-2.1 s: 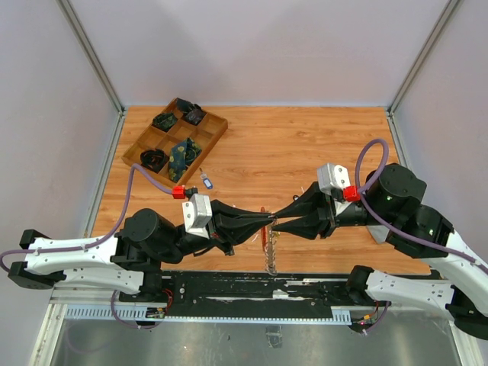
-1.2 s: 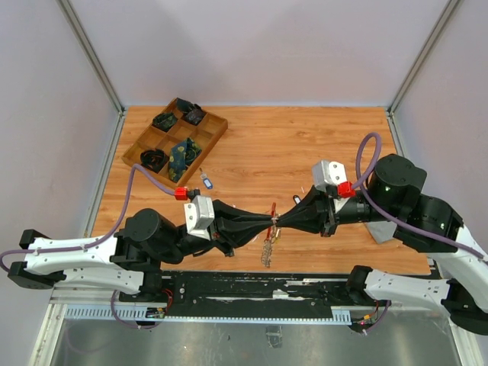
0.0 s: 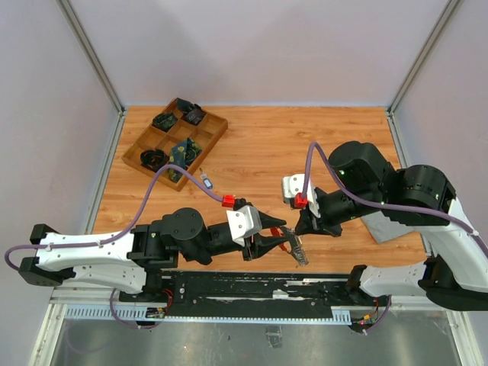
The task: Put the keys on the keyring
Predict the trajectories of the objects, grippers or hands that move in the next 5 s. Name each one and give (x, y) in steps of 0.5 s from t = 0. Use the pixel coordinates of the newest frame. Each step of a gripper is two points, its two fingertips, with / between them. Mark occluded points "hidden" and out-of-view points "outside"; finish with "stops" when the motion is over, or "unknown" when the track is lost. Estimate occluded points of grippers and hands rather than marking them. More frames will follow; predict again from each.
metal keyring holder with red handle: (291, 244) (295, 245) (294, 243) (295, 244) (285, 239) (269, 229) (263, 231) (265, 240) (264, 245) (263, 245) (274, 243)
key with red tag: (284, 245) (284, 243) (283, 242) (282, 242) (273, 236) (259, 228) (254, 230) (256, 238) (255, 242) (256, 242) (271, 238)
key with yellow tag: (298, 239) (300, 239) (298, 239) (299, 239) (290, 232) (273, 223) (267, 225) (270, 232) (271, 236) (272, 237) (282, 236)
robot's left gripper: (287, 223)/(291, 237) (293, 227)/(295, 234) (294, 228)/(296, 233) (295, 230)/(296, 231) (291, 223)/(291, 223) (262, 211)/(262, 211) (265, 220)/(265, 220) (269, 226)/(269, 226) (267, 226)/(267, 226) (268, 227)/(268, 227) (272, 217)/(275, 234)
robot's right gripper: (295, 232)/(295, 232) (296, 233)/(296, 233) (295, 233)/(295, 232) (295, 232)/(295, 232) (300, 226)/(299, 213) (291, 213)/(293, 202) (276, 226)/(276, 213) (271, 232)/(269, 222) (269, 233)/(268, 225) (269, 229)/(269, 229) (280, 227)/(280, 227)

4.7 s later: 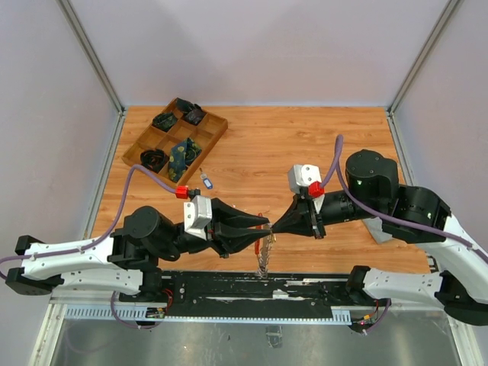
metal keyring holder with red handle: (263, 245) (280, 243) (285, 244) (281, 244) (281, 244) (286, 246) (283, 247) (276, 248) (274, 248) (268, 247) (273, 246)
key with red tag: (258, 242) (279, 235) (283, 235) (279, 237) (276, 240) (276, 244) (273, 245) (268, 245) (268, 243) (264, 243) (270, 241)
key with yellow tag: (273, 237) (287, 236) (291, 238) (288, 240) (288, 241) (289, 241) (286, 240) (280, 238) (278, 239) (275, 239) (280, 240)
robot's left gripper: (269, 222)/(271, 231) (277, 215)/(283, 241) (282, 219)/(288, 242) (285, 225)/(288, 238) (287, 231)/(287, 233) (289, 232)/(289, 232) (285, 232)/(285, 232) (276, 229)/(276, 229) stops
robot's right gripper: (272, 229)/(272, 228) (287, 230)/(287, 229) (290, 232)/(290, 231) (288, 234)/(288, 233) (288, 235)/(288, 235) (290, 237)/(290, 236) (286, 231)/(286, 226) (281, 232)/(280, 224) (276, 233)/(275, 226) (273, 232)/(273, 229) (276, 232)/(276, 232)

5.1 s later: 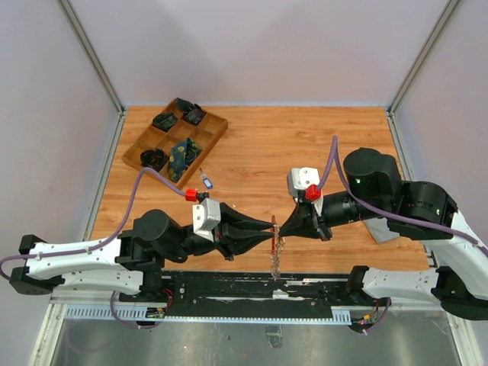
metal keyring holder with red handle: (275, 246) (283, 250) (285, 251) (286, 251) (287, 253) (281, 250) (266, 243) (256, 237) (258, 238) stops
key with red tag: (273, 240) (283, 242) (284, 243) (285, 244) (287, 246) (281, 242) (263, 238) (251, 233) (255, 234) stops
key with yellow tag: (281, 240) (289, 243) (291, 244) (292, 245) (293, 246) (288, 242) (273, 232) (264, 225) (265, 227) (266, 230) (267, 231)
robot's left gripper: (273, 227)/(274, 233) (277, 224)/(280, 235) (282, 229)/(285, 240) (287, 232)/(289, 239) (289, 235)/(289, 236) (284, 233)/(284, 233) (269, 225)/(269, 225) (259, 216)/(259, 216) (260, 220)/(260, 220) stops
robot's right gripper: (279, 233)/(279, 232) (287, 237)/(287, 237) (290, 238)/(290, 238) (290, 239)/(290, 239) (290, 240)/(290, 240) (291, 236)/(291, 229) (287, 227)/(288, 219) (274, 228)/(275, 220) (272, 222)/(273, 221) (265, 229)/(265, 227) (268, 223)/(269, 220)

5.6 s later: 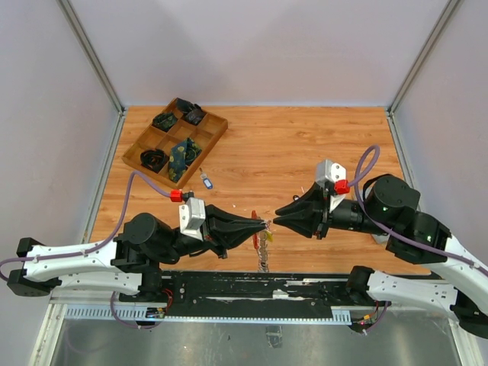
metal keyring holder with red handle: (260, 242) (260, 240) (263, 240) (264, 240) (264, 243) (278, 244) (287, 241) (291, 241) (288, 245) stops
key with red tag: (255, 238) (261, 236) (259, 236) (261, 236) (262, 238) (271, 241) (281, 238) (286, 238) (283, 242) stops
key with yellow tag: (268, 233) (267, 235) (268, 234) (271, 235) (270, 236) (283, 236) (291, 235) (295, 236) (294, 241) stops
robot's left gripper: (265, 225)/(265, 225) (265, 224)/(265, 224) (265, 224)/(265, 224) (267, 225)/(267, 225) (267, 226)/(267, 227) (274, 228)/(275, 240) (280, 227)/(281, 233) (285, 230)/(288, 239) (289, 230)/(292, 240) (293, 235)/(294, 238) (294, 236)/(294, 236)
robot's right gripper: (273, 219)/(274, 212) (271, 233)/(271, 228) (269, 234)/(268, 224) (265, 231)/(265, 227) (267, 230)/(267, 230) (280, 231)/(280, 231) (292, 227)/(292, 226) (298, 233)/(298, 232) (295, 238)/(295, 238) stops

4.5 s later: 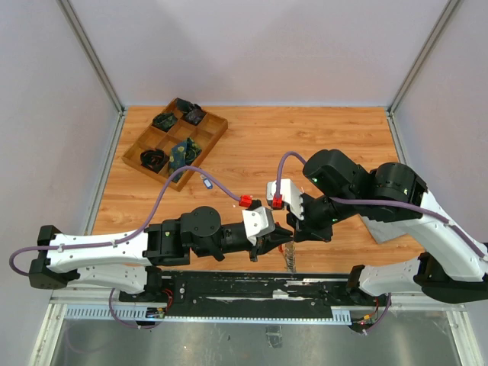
metal keyring holder with red handle: (287, 247) (289, 247) (270, 243) (270, 241) (269, 241) (251, 240) (258, 243) (265, 244) (269, 231) (265, 221) (267, 200)
key with red tag: (281, 245) (281, 245) (263, 240) (263, 238) (264, 238) (251, 236) (252, 241) (255, 243) (265, 228) (255, 218) (260, 200)
key with yellow tag: (293, 242) (294, 242) (276, 234) (275, 232) (274, 233) (271, 232) (274, 231) (276, 230) (276, 228) (266, 209) (268, 192)
robot's left gripper: (293, 235)/(294, 238) (294, 236)/(294, 236) (276, 226)/(276, 226) (273, 223)/(273, 223) (272, 224)/(272, 224) (272, 225)/(272, 225) (271, 224)/(271, 224) (276, 226)/(276, 226) (273, 221)/(273, 221) (262, 198)/(262, 198) (268, 181)/(268, 181)
robot's right gripper: (294, 240)/(294, 239) (295, 239)/(295, 238) (299, 230)/(299, 225) (282, 236)/(282, 227) (274, 242)/(274, 228) (271, 236)/(271, 234) (275, 235)/(275, 235) (274, 234)/(274, 233) (282, 238)/(284, 221) (284, 228)/(297, 197) (281, 228)/(297, 201)

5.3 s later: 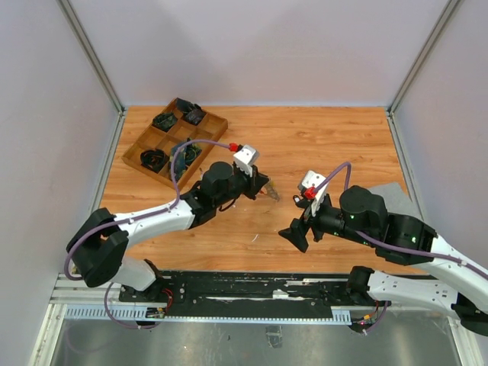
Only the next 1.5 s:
metal keyring holder with red handle: (268, 188) (260, 204) (257, 212) (257, 212)
key with red tag: (262, 191) (245, 209) (234, 229) (234, 229)
key with yellow tag: (270, 184) (258, 205) (246, 220) (246, 220)
robot's left gripper: (268, 179)/(268, 179) (252, 200)/(254, 201) (224, 202)/(242, 208) (200, 191)/(224, 193)
robot's right gripper: (279, 230)/(295, 204) (276, 231)/(292, 205) (277, 226)/(298, 203) (291, 224)/(314, 202)

